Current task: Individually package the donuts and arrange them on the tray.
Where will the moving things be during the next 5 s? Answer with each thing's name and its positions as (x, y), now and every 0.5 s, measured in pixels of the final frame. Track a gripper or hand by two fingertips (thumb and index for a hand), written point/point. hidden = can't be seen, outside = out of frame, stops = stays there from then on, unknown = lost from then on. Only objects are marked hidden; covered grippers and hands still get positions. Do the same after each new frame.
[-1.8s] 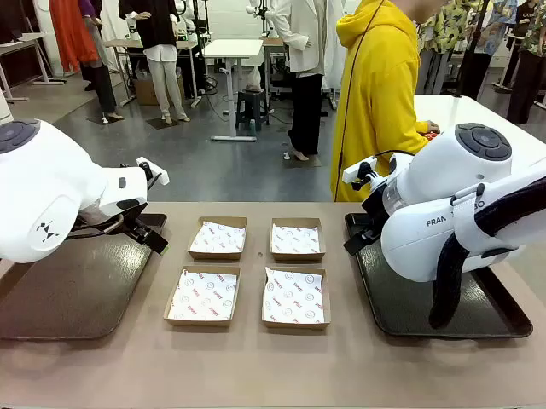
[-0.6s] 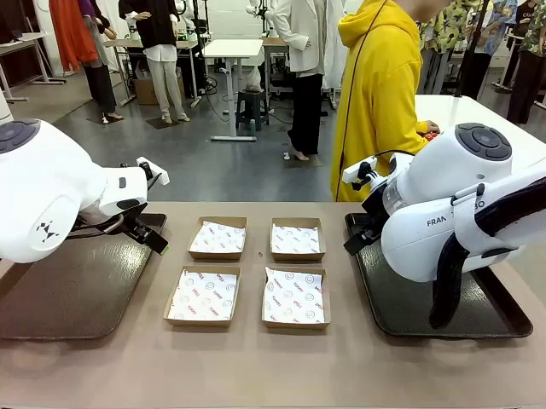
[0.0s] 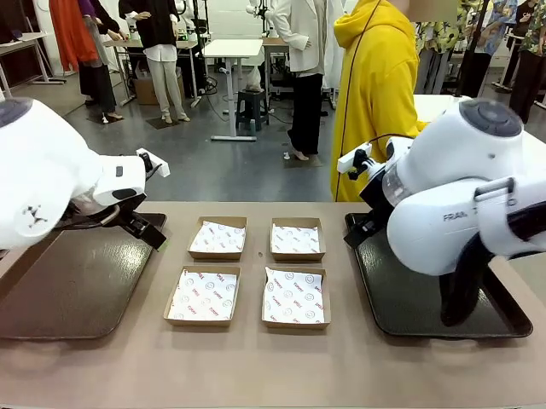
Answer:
red glazed donut: hidden (433, 127) (421, 118) (408, 121) (390, 124) (347, 119) (312, 119) (296, 130) (288, 139) (279, 144) (268, 148)
chocolate glazed donut: hidden hidden (426, 124) (401, 127) (367, 128) (320, 121) (282, 118) (262, 129) (250, 138) (238, 143) (227, 148)
yellow sprinkled donut: hidden hidden (452, 118) (438, 127) (414, 134) (363, 130) (318, 131) (294, 145) (285, 157) (278, 163) (270, 168)
dark donut with pink and white sprinkles: hidden hidden (451, 127) (425, 133) (389, 138) (333, 132) (282, 129) (254, 141) (240, 152) (229, 160) (220, 166)
small black serving tray: hidden hidden (437, 126) (420, 132) (393, 138) (342, 132) (298, 130) (275, 142) (264, 153) (255, 160) (246, 165)
hand on the left: outside outside (437, 131)/(429, 143) (403, 136)/(394, 144) (358, 139)/(348, 144) (302, 130)/(294, 134) (255, 125)/(248, 129) (229, 134)/(220, 138) (213, 145)/(204, 147) (198, 153)/(190, 155) (186, 159)/(178, 163)
hand on the right: outside (433, 118)/(439, 120) (431, 113)/(438, 115) (430, 119)/(437, 121) (420, 127)/(427, 128) (377, 125)/(384, 126) (343, 128)/(350, 130) (327, 142)/(335, 146) (323, 154)/(331, 158) (317, 159)/(326, 164) (307, 162)/(317, 166)
robot's left gripper: (162, 248)/(134, 229) (132, 257)/(104, 236) (125, 256)/(98, 235) (135, 232)/(113, 231) (79, 178)/(85, 216) (22, 195)/(32, 238) (7, 212)/(17, 254) stops
robot's right gripper: (378, 221)/(350, 244) (422, 238)/(393, 261) (435, 238)/(407, 263) (419, 244)/(400, 244) (461, 242)/(473, 206) (492, 247)/(508, 207) (500, 245)/(516, 206) stops

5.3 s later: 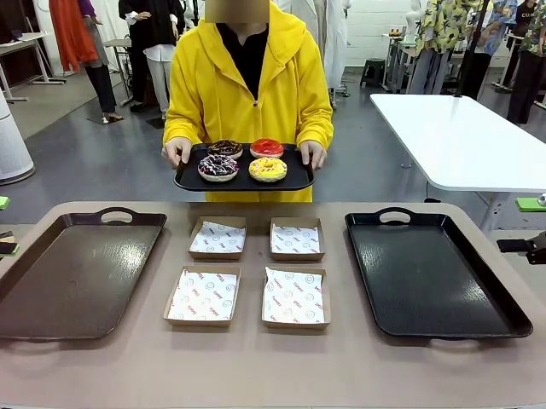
red glazed donut: (266, 149) (275, 146) (289, 144) (295, 143) (289, 141) (288, 141) (287, 140) stops
chocolate glazed donut: (225, 149) (235, 146) (251, 145) (257, 143) (252, 141) (250, 141) stops
yellow sprinkled donut: (268, 170) (278, 164) (293, 162) (297, 161) (292, 159) (291, 158) (290, 157) (289, 155) (288, 154) stops
dark donut with pink and white sprinkles: (218, 168) (230, 161) (247, 160) (253, 159) (247, 157) (245, 156) (245, 155) (245, 154) stops
small black serving tray: (244, 166) (255, 161) (271, 159) (276, 158) (270, 157) (269, 156) (268, 155) stops
hand on the left: (184, 162)/(176, 165) (196, 156)/(188, 160) (214, 155)/(206, 158) (220, 153)/(212, 157) (216, 153)/(208, 156) (215, 153)/(207, 156) stops
hand on the right: (305, 163)/(315, 167) (313, 158)/(323, 163) (324, 155)/(334, 158) (331, 156)/(340, 159) (327, 155)/(335, 158) (325, 155)/(333, 158) (323, 155)/(331, 158) (322, 154)/(330, 157) outside outside outside
robot's right gripper: (500, 245)/(515, 206) (500, 245)/(515, 206) (500, 245)/(515, 206) (469, 233)/(471, 196) (382, 205)/(359, 177) (367, 223)/(332, 210) (368, 222)/(332, 210) (368, 222)/(332, 210) (349, 227)/(313, 220) (335, 232)/(301, 230) (322, 235)/(306, 234)

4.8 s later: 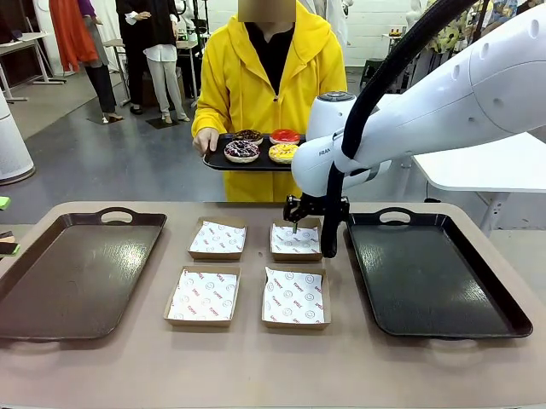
paper-lined cardboard box: (298, 239) (298, 239) (295, 240) (293, 240) (284, 223) (288, 170) (295, 165) (296, 166) stops
red glazed donut: (284, 138) (284, 138) (284, 138) (282, 139) (282, 139) (282, 137) (282, 139) (281, 140) (279, 138) (276, 133) (294, 164)
hand on the left: (212, 150)/(205, 153) (212, 150)/(204, 153) (211, 151)/(203, 154) (209, 151)/(200, 154) (208, 150)/(200, 153) (208, 147)/(200, 153) (236, 123)/(246, 116) (264, 137)/(279, 135) (275, 139)/(293, 137) (275, 133)/(293, 127) (287, 166)/(308, 161)
robot's right gripper: (330, 233)/(296, 231) (330, 234)/(306, 233) (321, 236)/(315, 236) (318, 236)/(318, 236) (313, 217)/(312, 217) (317, 162)/(316, 162) (326, 159)/(325, 159) stops

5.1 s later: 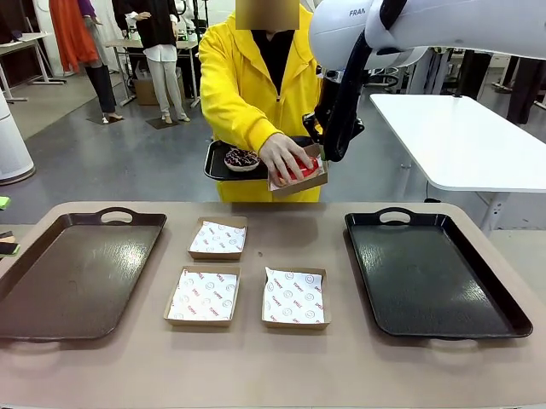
paper-lined cardboard box: (297, 170) (298, 171) (298, 171) (313, 172) (363, 183) (389, 200) (384, 218) (383, 222) (383, 222) (383, 223) (385, 228)
red glazed donut: (298, 169) (292, 173) (292, 173) (306, 173) (355, 185) (380, 203) (376, 220) (375, 224) (375, 224) (375, 225) (378, 230)
chocolate glazed donut: hidden (245, 144) (241, 145) (236, 147) (234, 148) (237, 146) (246, 143) (251, 141) stops
dark donut with pink and white sprinkles: (241, 159) (241, 159) (236, 159) (231, 161) (229, 161) (231, 158) (240, 156) (246, 154) stops
small black serving tray: (265, 158) (264, 158) (260, 159) (255, 160) (253, 160) (256, 159) (264, 156) (270, 155) stops
hand on the left: (290, 171)/(311, 167) (242, 130)/(253, 120) (213, 149)/(211, 150) (198, 158)/(190, 163) (195, 159)/(188, 163) (198, 156)/(190, 160) (207, 152)/(199, 157) (213, 150)/(206, 155) stops
hand on the right: outside outside outside (310, 153)/(318, 157) (310, 155)/(318, 158) (313, 155)/(321, 158) (321, 154)/(328, 157) (327, 153)/(334, 156) stops
robot's left gripper: (5, 210)/(16, 252) (5, 210)/(16, 252) (5, 210)/(16, 252) (11, 210)/(20, 252) (66, 184)/(61, 225) (140, 184)/(116, 215) (178, 203)/(143, 214) (200, 218)/(163, 219) stops
robot's right gripper: (325, 159)/(325, 159) (325, 159)/(325, 159) (325, 159)/(325, 159) (331, 160)/(331, 160) (393, 168)/(393, 168) (419, 189)/(419, 189) (410, 211)/(410, 211) (410, 213)/(410, 213) (410, 213)/(410, 213) (410, 213)/(410, 213) (411, 222)/(410, 222)

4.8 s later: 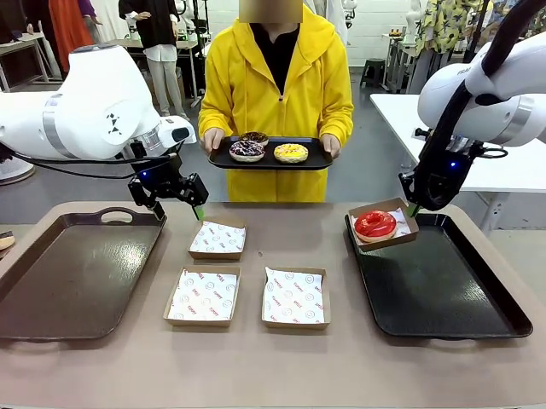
paper-lined cardboard box: (383, 224) (388, 233) (386, 232) (384, 230) (383, 230) (381, 231) (381, 231) (383, 236) stops
paper-lined cardboard box: (218, 238) (218, 238) (218, 238) (218, 238) (218, 238) (218, 238) (218, 238) (218, 238) (217, 238) (215, 239) (214, 212)
red glazed donut: (375, 226) (381, 235) (380, 234) (378, 233) (376, 233) (375, 233) (374, 233) (376, 237) stops
robot's left gripper: (200, 217)/(163, 217) (198, 220)/(161, 219) (198, 224)/(162, 223) (197, 227)/(162, 227) (199, 234)/(164, 235) (204, 235)/(169, 235) (205, 237)/(171, 237) (194, 240)/(187, 240) (193, 241)/(190, 241) (192, 239)/(192, 239) (192, 232)/(191, 232)
robot's right gripper: (410, 215)/(410, 215) (415, 225)/(414, 225) (415, 218)/(415, 218) (411, 220)/(411, 220) (406, 221)/(406, 221) (406, 222)/(406, 222) (407, 223)/(407, 223) (425, 223)/(391, 218) (425, 222)/(391, 218) (425, 222)/(390, 217) (425, 222)/(392, 210)

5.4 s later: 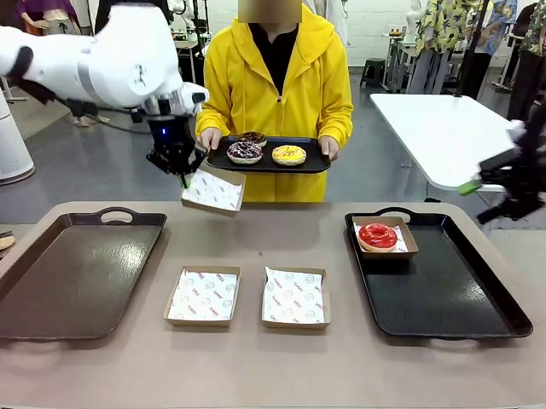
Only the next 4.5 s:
paper-lined cardboard box: (213, 190) (216, 168) (217, 168) (217, 168) (217, 168) (217, 170) (217, 172) (214, 172) (200, 174) (156, 190)
chocolate glazed donut: (251, 140) (251, 140) (250, 139) (246, 132) (229, 123) (220, 168) (222, 173) (220, 175) (205, 178) (162, 196)
yellow sprinkled donut: (289, 155) (288, 157) (287, 157) (286, 158) (286, 157) (286, 157) (283, 158) (279, 160) stops
dark donut with pink and white sprinkles: (245, 153) (244, 153) (244, 154) (243, 155) (243, 154) (244, 154) (240, 155) (235, 156) stops
small black serving tray: (269, 154) (267, 155) (267, 155) (266, 156) (265, 155) (266, 155) (263, 156) (258, 158) stops
hand on the left: (214, 148)/(206, 152) (235, 128)/(225, 139) (255, 141)/(264, 138) (250, 134)/(261, 132) (236, 124)/(250, 125) (232, 161)/(240, 167) (225, 145)/(226, 149) (206, 146)/(199, 151) (203, 151)/(194, 155) (201, 154)/(193, 158)
hand on the right: (325, 153)/(333, 157) (324, 154)/(331, 158) (324, 155)/(331, 159) (323, 155)/(330, 159) (322, 155)/(329, 158) (322, 154)/(329, 158) (319, 156)/(326, 159) (315, 157)/(322, 160) stops
robot's left gripper: (187, 188)/(187, 188) (189, 164)/(189, 164) (190, 164)/(190, 164) (190, 164)/(190, 164) (190, 164)/(190, 164) (190, 164)/(190, 164) (190, 164)/(190, 164) (190, 164)/(190, 164) (187, 164)/(186, 164) (121, 184)/(120, 184)
robot's right gripper: (477, 220)/(458, 194) (537, 237)/(537, 199) (540, 237)/outside (542, 237)/outside (542, 237)/outside (542, 237)/outside (542, 237)/outside (542, 237)/outside (540, 234)/outside (501, 186)/(487, 149)

